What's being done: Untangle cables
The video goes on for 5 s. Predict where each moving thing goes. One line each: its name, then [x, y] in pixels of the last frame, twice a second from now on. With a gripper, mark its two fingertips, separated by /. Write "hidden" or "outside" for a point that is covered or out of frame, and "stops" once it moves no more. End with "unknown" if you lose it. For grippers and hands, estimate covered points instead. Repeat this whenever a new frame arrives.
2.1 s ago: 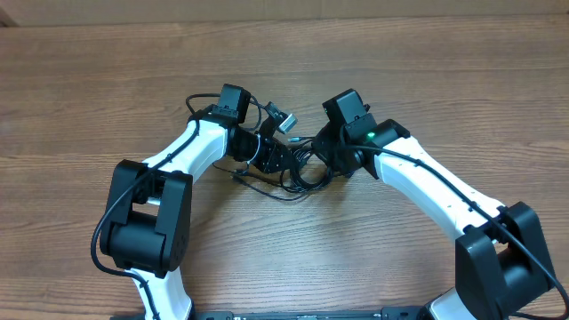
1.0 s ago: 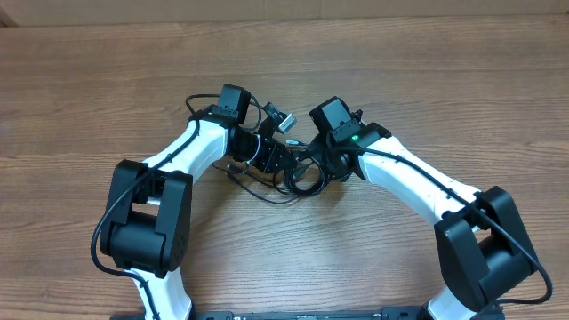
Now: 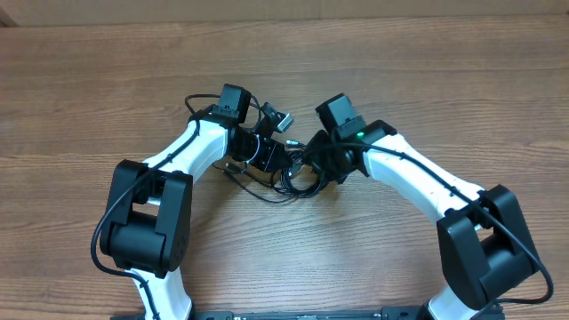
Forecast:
black cable bundle: [291, 174] [291, 174] [290, 174] [289, 173] [289, 171] [293, 174] [299, 163] [292, 136] [260, 129] [245, 124] [244, 123]
robot's left gripper: [291, 163]/[291, 163] [291, 163]/[291, 163] [290, 163]/[291, 163] [291, 163]/[291, 163] [291, 163]/[291, 163] [293, 164]/[293, 164] [294, 143]/[294, 144] [277, 113]/[277, 113] [245, 101]/[246, 101] [219, 96]/[240, 92] [257, 130]/[280, 129]
robot's right gripper: [306, 162]/[312, 168] [305, 161]/[309, 165] [302, 164]/[306, 168] [305, 169]/[305, 169] [325, 143]/[325, 143] [330, 132]/[344, 148] [362, 160]/[398, 180] [359, 153]/[395, 172] stops

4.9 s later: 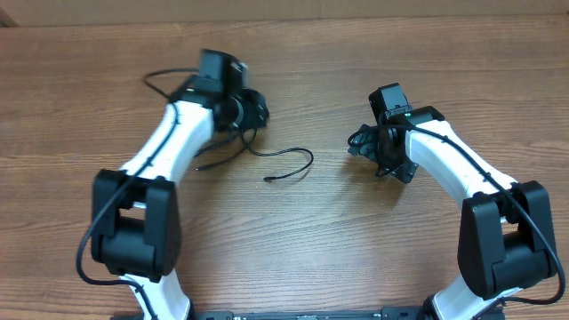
black cable bundle: [244, 124] [242, 122] [237, 121] [229, 119] [223, 119] [223, 119] [223, 119] [225, 122] [227, 125] [228, 127] [231, 132]
robot's left gripper: [239, 116]/[266, 113] [285, 157]/[308, 165] [296, 170]/[299, 171] [215, 180]/[219, 181] [122, 190]/[162, 185] [209, 86]/[209, 86] [204, 97]/[221, 90] [199, 127]/[207, 122] [198, 141]/[207, 136] [248, 94]/[267, 94] [258, 117]/[262, 117]

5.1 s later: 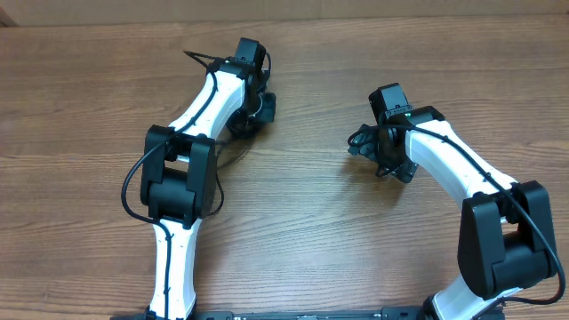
black cable bundle: [232, 134] [280, 110] [278, 136] [292, 154] stops
robot's left gripper: [264, 123]/[265, 123] [301, 95]/[302, 95] [304, 127]/[305, 127] [304, 121]/[319, 139] [286, 135]/[291, 136] [267, 161]/[300, 138] [271, 191]/[292, 159] [277, 172]/[293, 149] [276, 178]/[276, 178] [223, 181]/[244, 177] [215, 192]/[233, 190]

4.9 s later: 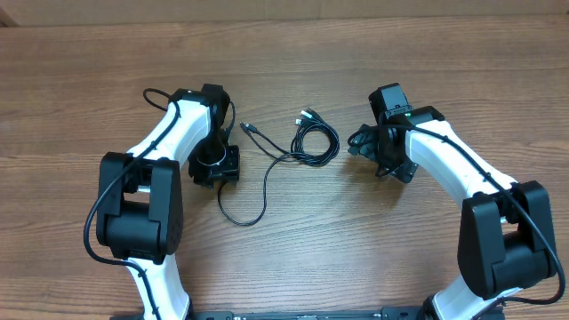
black cable bundle: [296, 153] [296, 149] [294, 144] [291, 144] [290, 145] [286, 148] [279, 152] [271, 156] [260, 160] [244, 165] [241, 166]
robot's left gripper: [214, 187]/[235, 185] [226, 165]/[227, 165] [207, 111]/[207, 111] [141, 129]/[159, 124] [150, 135]/[172, 126] [238, 134]/[256, 129] [247, 149]/[269, 145] [238, 157]/[261, 149] [249, 158]/[249, 158] [207, 173]/[222, 168] [227, 164]/[237, 163]
robot's right gripper: [359, 152]/[395, 171] [359, 152]/[395, 171] [359, 152]/[395, 171] [359, 152]/[395, 171] [345, 140]/[378, 159] [333, 129]/[342, 131] [323, 161]/[323, 161] [297, 172]/[312, 176] [311, 158]/[331, 163] [305, 156]/[318, 159] [292, 155]/[303, 157]

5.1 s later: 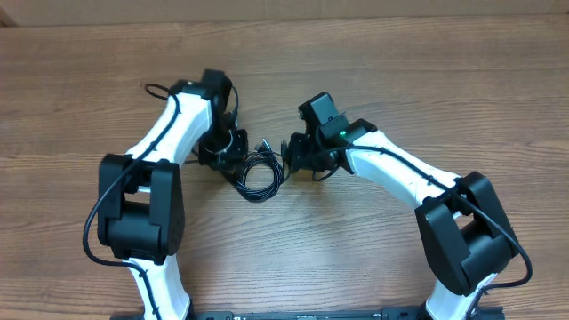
black cable bundle: [241, 166] [239, 163] [236, 161] [234, 163] [235, 165] [238, 163] [244, 149] [247, 154] [248, 156] [241, 150] [237, 150]
robot's left gripper: [234, 170]/[243, 168] [243, 175]/[252, 175] [230, 174]/[243, 175] [227, 165]/[239, 165] [227, 189]/[241, 182] [232, 187]/[232, 187] [243, 163]/[243, 162] [254, 166]/[254, 166] [244, 170]/[244, 170] [232, 160]/[232, 160] [230, 164]/[230, 163]
robot's right gripper: [287, 158]/[298, 160] [294, 163]/[296, 163] [304, 161]/[312, 162] [303, 158]/[317, 160] [302, 158]/[317, 161] [301, 163]/[311, 164] [281, 163]/[292, 166] [286, 161]/[289, 161] [281, 167]/[282, 167] [285, 168]/[286, 168] [277, 169]/[292, 171]

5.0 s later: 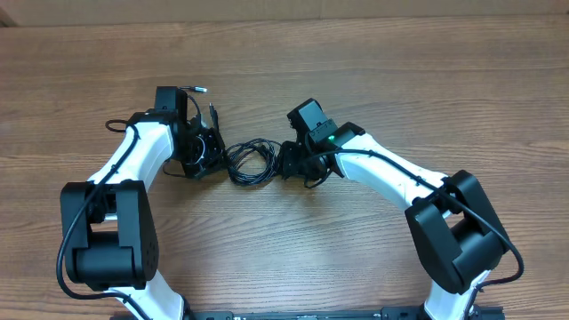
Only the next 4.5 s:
black cable bundle: [237, 150] [242, 152] [243, 154] [243, 156] [243, 158] [244, 158] [245, 157] [247, 156] stops
robot's left gripper: [230, 164]/[230, 163] [236, 164]/[236, 164] [238, 164]/[239, 164] [241, 152]/[241, 152] [222, 184]/[230, 179] [239, 195]/[254, 187] [243, 188]/[253, 182] [246, 184]/[251, 181] [246, 184]/[251, 181] [246, 169]/[246, 169]
robot's right gripper: [277, 169]/[292, 171] [276, 171]/[281, 172] [287, 173]/[288, 173] [287, 172]/[287, 172] [285, 175]/[287, 175] [280, 180]/[285, 180] [279, 174]/[295, 175] [284, 175]/[295, 177] [280, 179]/[294, 181] [287, 181]/[289, 181]

